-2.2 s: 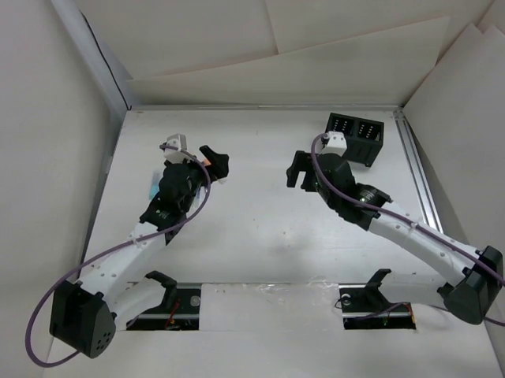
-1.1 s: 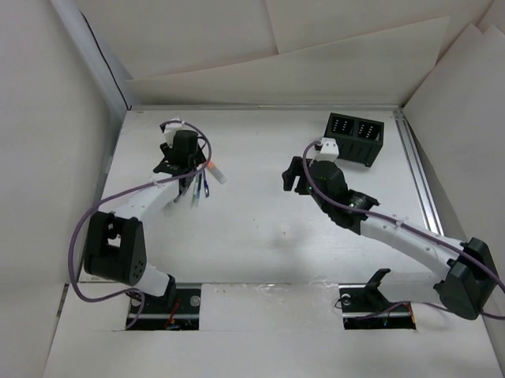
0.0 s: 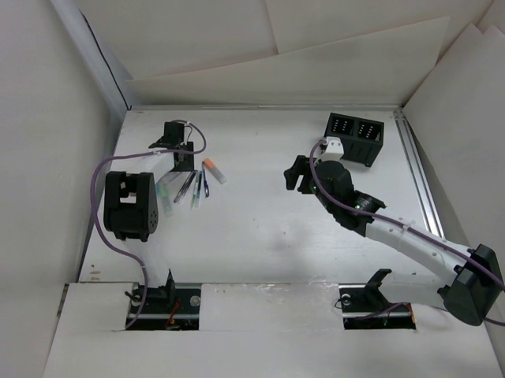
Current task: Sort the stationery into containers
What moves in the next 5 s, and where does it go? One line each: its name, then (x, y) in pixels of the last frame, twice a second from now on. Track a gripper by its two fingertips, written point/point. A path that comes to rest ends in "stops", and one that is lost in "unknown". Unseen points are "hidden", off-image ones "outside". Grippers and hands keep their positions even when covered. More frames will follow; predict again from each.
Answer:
small clear bottle with blue cap: (174, 176) (176, 176) (177, 176) (181, 177) hidden hidden (245, 179) (250, 178) (260, 171) (270, 163) (294, 147)
left gripper: (174, 171)/(191, 171) (173, 172)/(187, 172) (173, 173)/(188, 173) (176, 172)/(187, 172) (174, 162)/(185, 162) (204, 171)/(214, 173) (234, 181)/(243, 184) (245, 185)/(254, 188) (245, 185)/(256, 189) (245, 184)/(257, 189) (239, 176)/(253, 186)
right gripper: (290, 188)/(303, 192) (290, 188)/(303, 192) (290, 188)/(303, 192) (289, 189)/(303, 193) (288, 191)/(302, 194) (269, 182)/(283, 188) (250, 173)/(264, 183) (246, 169)/(260, 179) (257, 160)/(269, 170) (268, 152)/(279, 161) (293, 135)/(302, 143)

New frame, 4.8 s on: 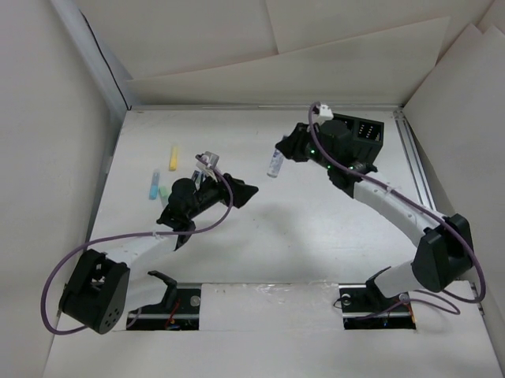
small clear bottle with blue cap: (278, 158) (331, 120) hidden hidden (340, 127) hidden hidden (340, 127) stops
orange highlighter: hidden hidden hidden hidden hidden hidden hidden (261, 176) (264, 179) (270, 177) (301, 154)
left gripper: (245, 184)/(258, 190) (225, 156)/(240, 176) (219, 167)/(237, 179) (215, 173)/(231, 181) (212, 175)/(225, 183) (212, 176)/(223, 183) (221, 177)/(230, 183) (249, 181)/(256, 185) (260, 184)/(268, 187) (259, 180)/(270, 188) (247, 153)/(264, 174)
right gripper: (276, 146)/(286, 154) (331, 111)/(339, 116) (339, 118)/(348, 121) (335, 117)/(351, 121) (342, 115)/(357, 124) (328, 127)/(342, 134) (307, 143)/(321, 149) (277, 162)/(292, 169) (264, 172)/(278, 178) (266, 167)/(277, 173) (300, 142)/(308, 147)

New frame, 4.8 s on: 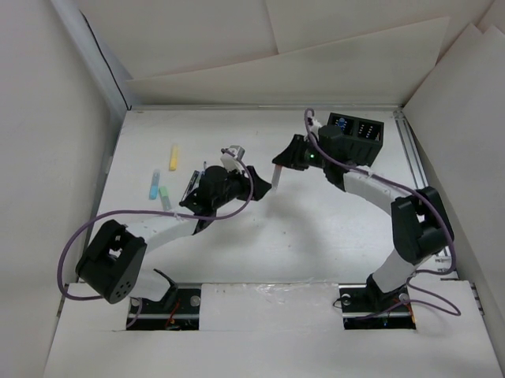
orange highlighter: (277, 173) (333, 128) (354, 119) (350, 124) (347, 128) hidden hidden hidden hidden hidden hidden
yellow highlighter: (174, 158) (174, 158) hidden hidden (174, 157) (175, 157) (176, 157) (198, 141) (239, 140) (262, 153) (270, 160)
left gripper: (252, 169)/(271, 187) (239, 134)/(255, 157) (214, 117)/(232, 130) (191, 139)/(212, 141) (172, 158)/(194, 151) (172, 159)/(190, 154) (173, 160)/(186, 156) (195, 143)/(205, 143) (236, 142)/(243, 144) (259, 154)/(266, 156) (267, 161)/(274, 163)
right gripper: (273, 161)/(282, 165) (335, 119)/(342, 124) (354, 110)/(362, 115) (344, 110)/(360, 117) (338, 110)/(359, 119) (329, 115)/(347, 123) (321, 121)/(335, 128) (298, 125)/(310, 136) (282, 133)/(293, 145) (278, 141)/(289, 152) (277, 146)/(287, 155)

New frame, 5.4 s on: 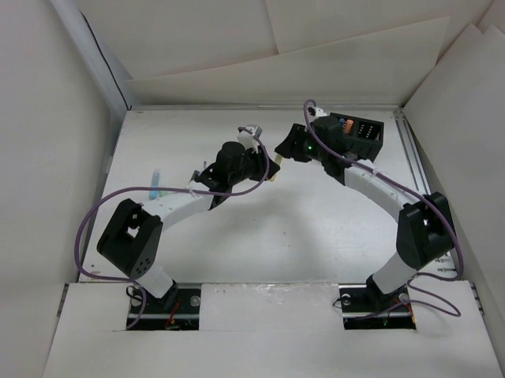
yellow highlighter: (276, 165) (295, 156) (351, 126) (359, 115) (348, 123) hidden (347, 132) (347, 132) (347, 132) (347, 132) hidden
left gripper: (273, 166)/(280, 169) (269, 159)/(278, 166) (257, 139)/(270, 159) (227, 140)/(242, 167) (221, 146)/(238, 170) (203, 163)/(222, 178) (165, 193)/(182, 196) (160, 208)/(177, 200) (160, 215)/(179, 198) (164, 211)/(178, 198) (179, 188)/(190, 181)
right gripper: (275, 150)/(285, 158) (297, 140)/(304, 146) (358, 112)/(363, 119) (363, 106)/(369, 111) (346, 113)/(356, 118) (341, 116)/(357, 124) (347, 124)/(356, 136) (346, 128)/(356, 138) (345, 126)/(356, 137) (341, 124)/(353, 136) (312, 128)/(325, 138)

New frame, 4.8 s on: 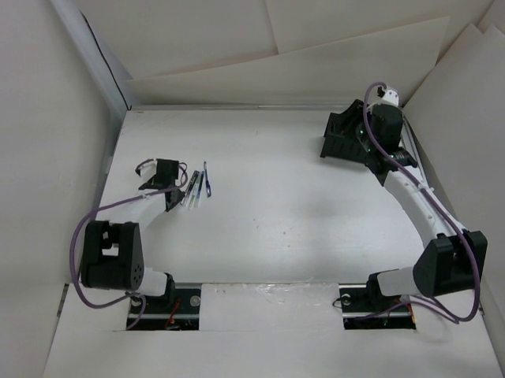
green highlighter: hidden (196, 153) (246, 161) (258, 164) (260, 165) (263, 163) (321, 128) (339, 110) (345, 104) hidden hidden
left gripper: (167, 209)/(181, 196) (194, 160)/(203, 161) (243, 168)/(250, 170) (254, 171)/(261, 173) (256, 171)/(264, 173) (248, 155)/(267, 172) (246, 150)/(269, 167) (245, 152)/(269, 169) (245, 153)/(268, 170) (245, 153)/(268, 170) (231, 150)/(252, 165)
right gripper: (333, 126)/(346, 135) (285, 131)/(299, 142) (253, 142)/(269, 153) (250, 148)/(265, 156) (254, 148)/(265, 155) (257, 148)/(267, 154) (320, 115)/(327, 121) (338, 100)/(345, 105) (341, 98)/(348, 102) (336, 106)/(345, 109) (333, 118)/(342, 122)

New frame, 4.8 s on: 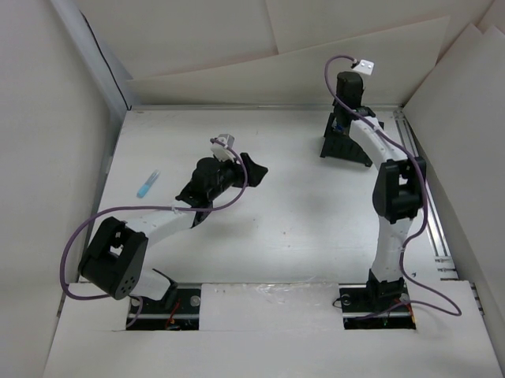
left gripper: (245, 153)/(267, 169) (213, 146)/(232, 159) (181, 139)/(197, 149) (162, 169)/(184, 165) (152, 179)/(175, 172) (145, 178)/(166, 173) (148, 177)/(165, 173) (150, 176)/(162, 173) (151, 176)/(161, 173) (149, 178)/(160, 172) (136, 193)/(148, 175)
right gripper: (334, 110)/(342, 113) (332, 128)/(341, 133) (329, 146)/(340, 153) (339, 143)/(346, 153) (341, 140)/(348, 152) (341, 139)/(349, 152) (342, 139)/(349, 152) (343, 138)/(350, 152) (342, 138)/(351, 152) (340, 139)/(350, 152) (336, 141)/(347, 153)

